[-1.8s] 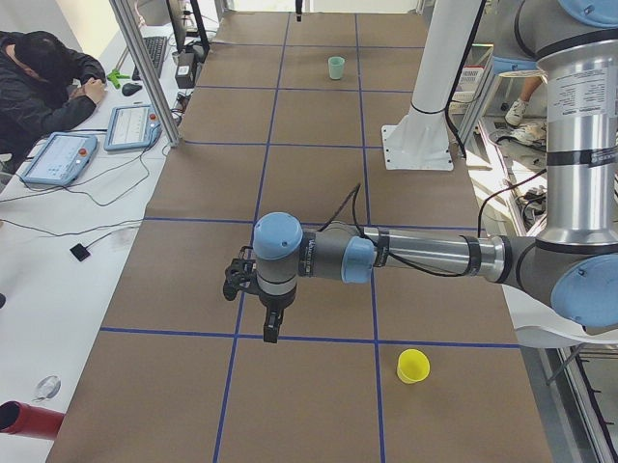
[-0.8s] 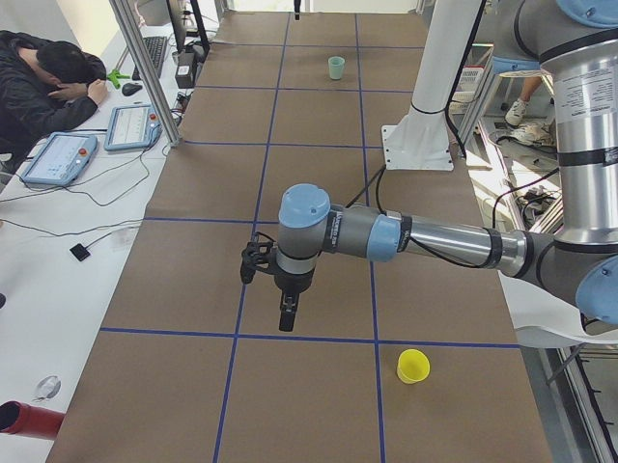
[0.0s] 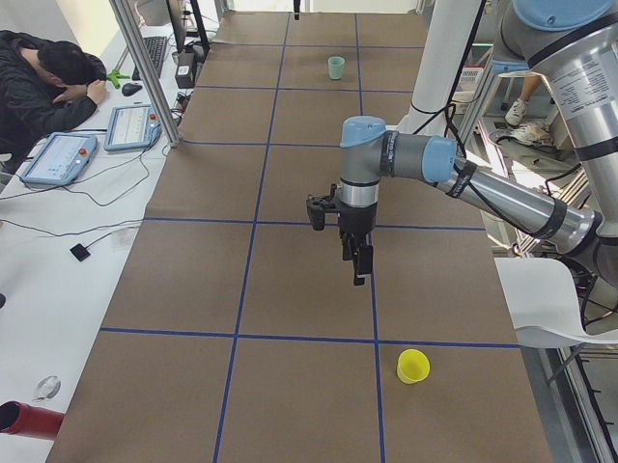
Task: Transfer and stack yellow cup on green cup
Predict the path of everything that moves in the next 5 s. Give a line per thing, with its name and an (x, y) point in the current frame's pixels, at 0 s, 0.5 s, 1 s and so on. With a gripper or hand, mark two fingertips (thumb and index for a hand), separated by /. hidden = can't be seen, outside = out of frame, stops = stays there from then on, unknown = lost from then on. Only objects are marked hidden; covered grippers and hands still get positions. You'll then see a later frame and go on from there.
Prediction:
yellow cup: (413, 367) (413, 367) (413, 367) (413, 367) (413, 367) (413, 367) (413, 367) (413, 367) (413, 367) (413, 364) (402, 352)
robot's left gripper: (358, 285)/(348, 262) (381, 274)/(357, 264) (410, 279)/(379, 280) (424, 311)/(391, 318) (423, 334)/(391, 341) (420, 340)/(389, 347) (424, 350)/(393, 358) (428, 361)/(397, 371) (431, 367)/(400, 377) (427, 366)/(400, 374) (429, 358)/(405, 364)

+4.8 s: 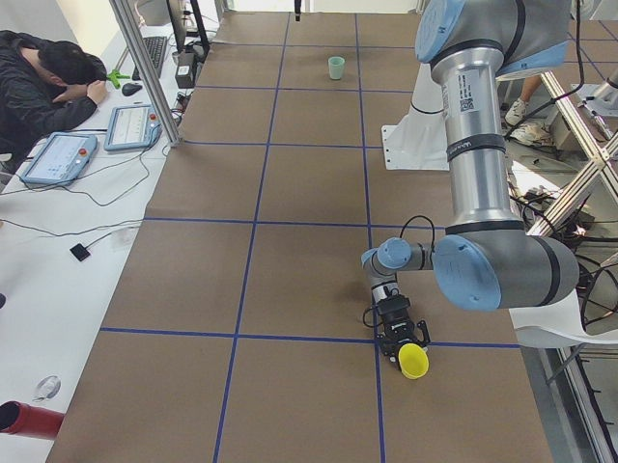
yellow cup: (413, 361) (388, 342) (357, 319) (298, 252) (258, 191) (259, 172) (267, 155) (293, 143) (318, 133) (331, 130) (338, 124)
robot's left gripper: (425, 364)/(402, 371) (431, 344)/(407, 351) (373, 325)/(349, 327) (302, 266)/(284, 262) (265, 195)/(254, 185) (255, 166)/(254, 151) (271, 174)/(276, 158) (291, 160)/(300, 146) (317, 147)/(327, 133) (335, 142)/(345, 130) (338, 136)/(349, 124)
robot's right gripper: (298, 28)/(299, 22) (297, 28)/(297, 21) (296, 29)/(297, 23) (296, 30)/(297, 25) (294, 30)/(295, 25) (290, 37)/(292, 32) (284, 55)/(286, 49) (283, 73)/(283, 68) (295, 88)/(291, 87) (307, 103)/(304, 103) (313, 115)/(310, 114)

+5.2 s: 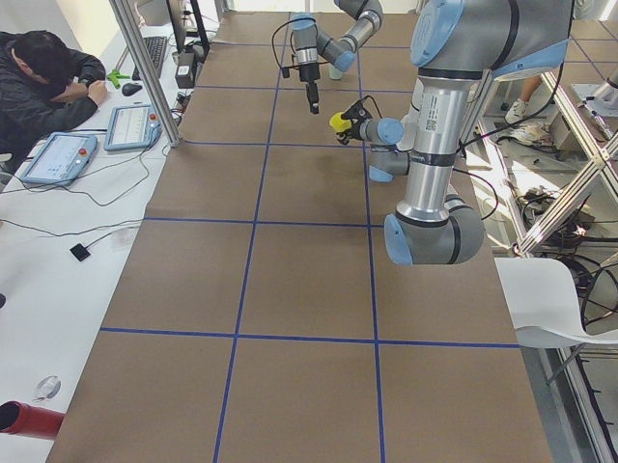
yellow cup: (341, 122) (329, 125) (318, 127) (318, 128) (319, 128) (320, 129) stops
hand on the right: (98, 82)/(104, 83) (98, 82)/(104, 83) (98, 82)/(105, 82) (104, 77)/(111, 76) (108, 75)/(114, 74) stops
robot's left gripper: (339, 134)/(350, 124) (325, 137)/(338, 129) (314, 139)/(328, 132) (314, 140)/(328, 132) (316, 139)/(329, 131) (316, 139)/(329, 131) (317, 141)/(330, 132) (320, 140)/(333, 132) stops
robot's right gripper: (314, 116)/(312, 115) (317, 121)/(314, 119) (318, 122)/(316, 119) (319, 124)/(317, 121) (321, 126)/(319, 124) stops

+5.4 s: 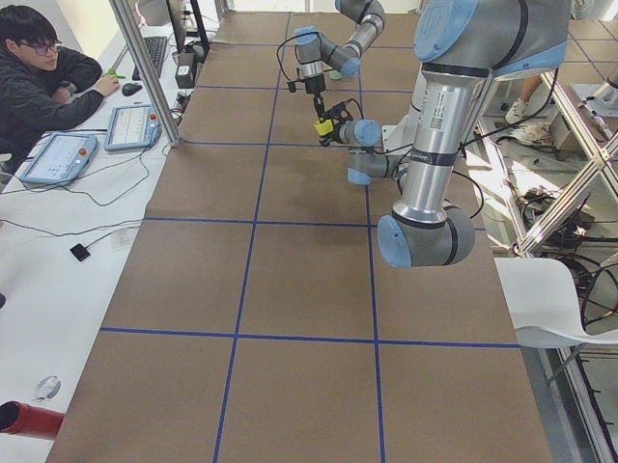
yellow cup: (324, 127) (324, 127) (323, 127) (311, 118) (291, 102) (291, 82) (303, 59) (313, 53) (321, 52) (330, 52) (333, 54)
robot's left gripper: (322, 138)/(335, 129) (323, 137)/(335, 128) (322, 138)/(336, 127) (318, 139)/(335, 126) (315, 146)/(331, 132) (282, 173)/(298, 159) (255, 213)/(270, 197) (239, 252)/(258, 235) (238, 259)/(257, 240) (237, 262)/(256, 243) (235, 263)/(255, 244)
robot's right gripper: (322, 129)/(321, 128) (322, 129)/(321, 128) (322, 129)/(322, 128) (313, 126)/(313, 126) (288, 106)/(288, 106) (281, 73)/(281, 72) (298, 54)/(298, 54) (319, 48)/(319, 48) (327, 50)/(327, 49) stops

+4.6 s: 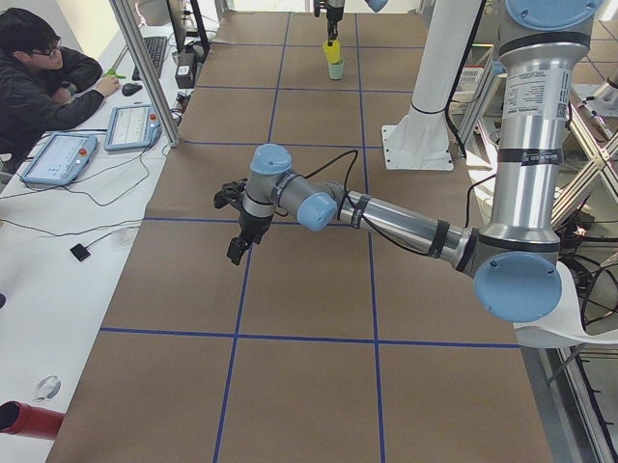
yellow cup: (332, 52) (334, 55) (335, 58) (335, 62) stops
hand on the right: (110, 76)/(117, 76) (110, 76)/(117, 76) (110, 76)/(117, 76) (110, 76)/(117, 76) (110, 76)/(117, 76) (111, 76)/(117, 76) (111, 76)/(118, 76) (114, 77)/(121, 76) (117, 78)/(125, 75) (121, 80)/(130, 78) (125, 81)/(136, 82)
hand on the left: (59, 92)/(54, 100) (59, 92)/(54, 100) (59, 92)/(54, 100) (59, 92)/(54, 100) (64, 88)/(60, 96) (94, 70)/(94, 72) (123, 51)/(127, 49) (109, 56)/(116, 55) (79, 68)/(88, 72) (61, 55)/(66, 55) (46, 37)/(46, 31)
robot's left gripper: (236, 262)/(256, 244) (235, 263)/(255, 244) (234, 264)/(253, 245) (224, 295)/(246, 271) (242, 354)/(262, 320) (277, 386)/(290, 348) (279, 378)/(289, 339) (285, 349)/(292, 312) (290, 346)/(295, 310) (289, 341)/(294, 305) (289, 340)/(294, 305)
robot's right gripper: (329, 52)/(329, 51) (330, 54)/(330, 53) (332, 56)/(330, 50) (328, 52)/(325, 43) (315, 38)/(313, 31) (308, 29)/(307, 22) (301, 24)/(302, 17) (301, 20)/(302, 13) (304, 20)/(304, 14) stops

